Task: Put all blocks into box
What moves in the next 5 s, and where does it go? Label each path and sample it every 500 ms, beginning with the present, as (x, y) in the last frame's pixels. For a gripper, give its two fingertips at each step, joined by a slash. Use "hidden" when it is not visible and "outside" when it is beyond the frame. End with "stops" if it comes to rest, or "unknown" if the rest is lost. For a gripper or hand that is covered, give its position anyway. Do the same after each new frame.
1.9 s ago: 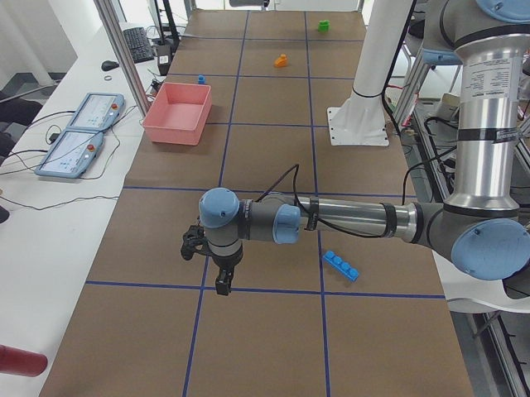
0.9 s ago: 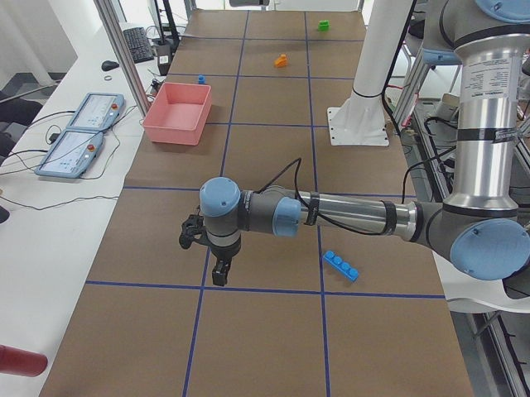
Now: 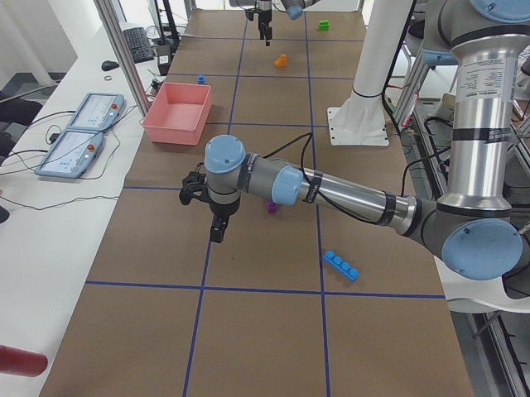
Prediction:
orange block: (281, 61) (281, 61) (281, 61) (277, 56) (271, 50) (260, 38) (247, 26) (239, 24) (226, 25) (213, 30) (206, 37)
robot's left gripper: (219, 239)/(229, 213) (218, 235)/(227, 209) (219, 235)/(227, 209) (219, 236)/(228, 210) (221, 230)/(230, 205) (233, 211)/(247, 191) (249, 199)/(265, 183) (252, 192)/(270, 180) (255, 194)/(273, 183) (258, 198)/(276, 187) (260, 204)/(277, 193)
robot's right gripper: (268, 44)/(263, 38) (279, 53)/(273, 47) (287, 60)/(280, 54) (287, 61)/(283, 56) (280, 54)/(278, 51) (264, 34)/(263, 32) (251, 25)/(250, 23) (243, 23)/(242, 22) (232, 23)/(231, 22) (218, 29)/(218, 28) (209, 39)/(209, 37)

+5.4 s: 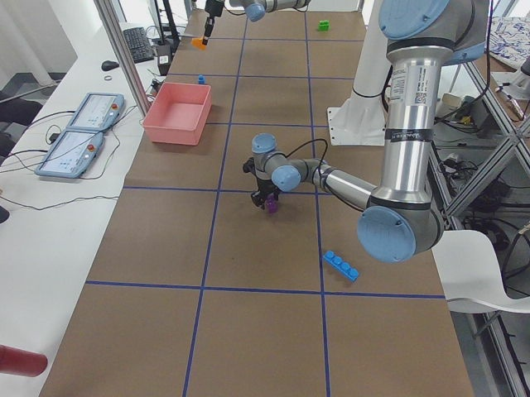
orange block: (200, 43) (194, 48) (189, 63) (184, 80) (185, 99) (187, 111) stops
purple block: (270, 202) (274, 197) (268, 182) (260, 165) (246, 151) (239, 127) (223, 113) (205, 100) (188, 87) (176, 91) (170, 102)
robot's left gripper: (261, 208)/(277, 197) (271, 200)/(276, 195) (271, 182)/(276, 176) (257, 167)/(262, 160) (252, 157)/(257, 150) (247, 129)/(250, 122) (236, 108)/(238, 100) (214, 98)/(215, 90) (193, 89)/(194, 82) (181, 93)/(181, 87) (174, 108)/(173, 100)
robot's right gripper: (205, 44)/(205, 42) (199, 50)/(199, 48) (189, 64)/(190, 61) (190, 84)/(190, 81) (187, 90)/(188, 86) (192, 81)/(194, 72) (208, 65)/(209, 55) (213, 57)/(211, 46) (209, 61)/(206, 52) (203, 68)/(200, 58) (201, 74)/(198, 65)

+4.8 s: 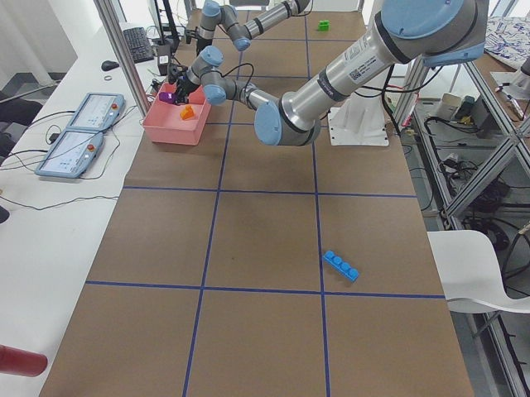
purple block: (169, 98) (171, 111) (173, 121) stops
small blue block: hidden hidden hidden hidden hidden hidden (187, 55) (184, 69) (181, 83) (183, 100) (185, 112)
robot's left gripper: (175, 104)/(175, 98) (174, 111)/(173, 95) (174, 100)/(173, 83) (185, 100)/(186, 84) (202, 123)/(206, 106) (228, 156)/(234, 140) (247, 182)/(257, 166) (259, 198)/(272, 182) (271, 217)/(286, 202) (296, 257)/(311, 239) (314, 274)/(327, 253)
robot's right gripper: (201, 71)/(199, 62) (202, 79)/(199, 70) (203, 83)/(200, 73) (203, 84)/(200, 74) (201, 82)/(200, 78) (195, 72)/(194, 69) (186, 54)/(185, 51) (182, 69)/(182, 66) (178, 86)/(178, 82) (173, 84)/(175, 77) (176, 68)/(178, 59)

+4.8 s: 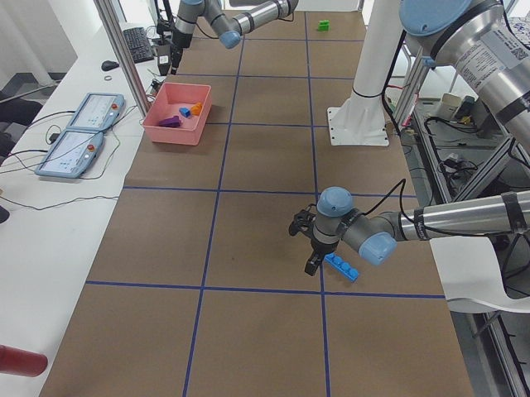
long blue block: (340, 265) (340, 265) (340, 265) (340, 265) (340, 265) (340, 265) (341, 265) (342, 260) (343, 230) hidden hidden
robot's left gripper: (310, 272)/(324, 251) (318, 275)/(331, 253) (326, 270)/(339, 248) (332, 271)/(344, 250) (330, 273)/(342, 253) (330, 272)/(343, 251) (330, 270)/(342, 252) (334, 265)/(338, 258) (338, 240)/(343, 233) (337, 190)/(340, 182) (317, 150)/(319, 142)
robot's right gripper: (174, 73)/(176, 65) (183, 56)/(186, 49) (191, 48)/(194, 41) (198, 46)/(200, 40) (209, 43)/(210, 37) (219, 40)/(220, 33) (225, 38)/(226, 32) (232, 34)/(231, 28) (237, 26)/(235, 18) (243, 24)/(241, 16) (260, 22)/(257, 14)

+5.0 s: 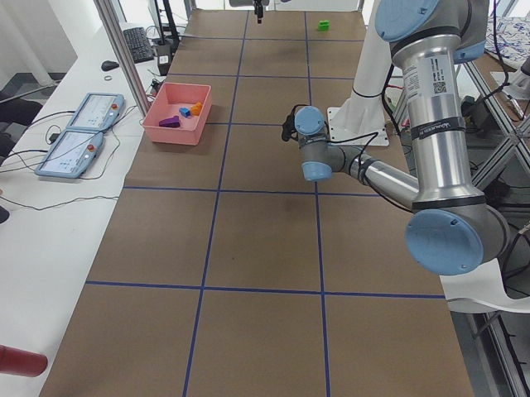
long blue block: hidden hidden hidden hidden hidden hidden hidden (238, 86) (213, 88) (188, 90) (178, 100)
green block: (324, 26) (324, 26) (324, 26) (324, 26) (324, 26) (324, 26) (325, 24) (325, 20) (312, 12) (300, 4) hidden
robot's left gripper: (318, 151)/(320, 143) (297, 133)/(299, 125) (281, 122)/(283, 115) (273, 113)/(276, 105) (268, 109)/(270, 101) (264, 106)/(266, 98) (256, 100)/(258, 93) (239, 86)/(241, 79) (213, 77)/(214, 70) (184, 86)/(184, 79) (176, 107)/(174, 101)
robot's right gripper: (259, 22)/(256, 14) (284, 23)/(281, 14) (305, 22)/(302, 14) (317, 24)/(314, 17) (322, 27)/(319, 20) (325, 28)/(322, 22) (327, 27)/(326, 25) (330, 23)/(329, 21) (321, 15)/(320, 12) (303, 4)/(302, 1) outside

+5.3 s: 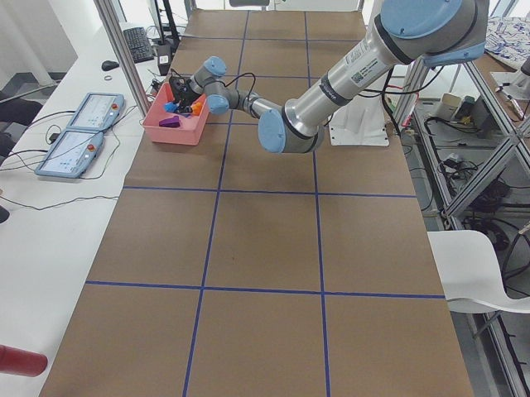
long blue block: (177, 108) (178, 116) (179, 124) (180, 126) stops
green block: hidden hidden hidden (213, 5) (203, 23) (186, 55) hidden hidden hidden hidden hidden
robot's left gripper: (176, 114)/(174, 106) (183, 109)/(178, 91) (191, 112)/(186, 94) (191, 124)/(187, 106) (185, 136)/(182, 118) (184, 152)/(184, 135) (184, 170)/(187, 153) (188, 178)/(191, 162) (187, 190)/(192, 173) (189, 215)/(197, 195) (195, 246)/(209, 224)
robot's right gripper: outside outside outside outside (201, 35)/(200, 32) (186, 60)/(185, 56) (181, 84)/(181, 80) (181, 91)/(181, 86) (181, 87)/(183, 77) (197, 55)/(197, 43) (219, 27)/(217, 17)

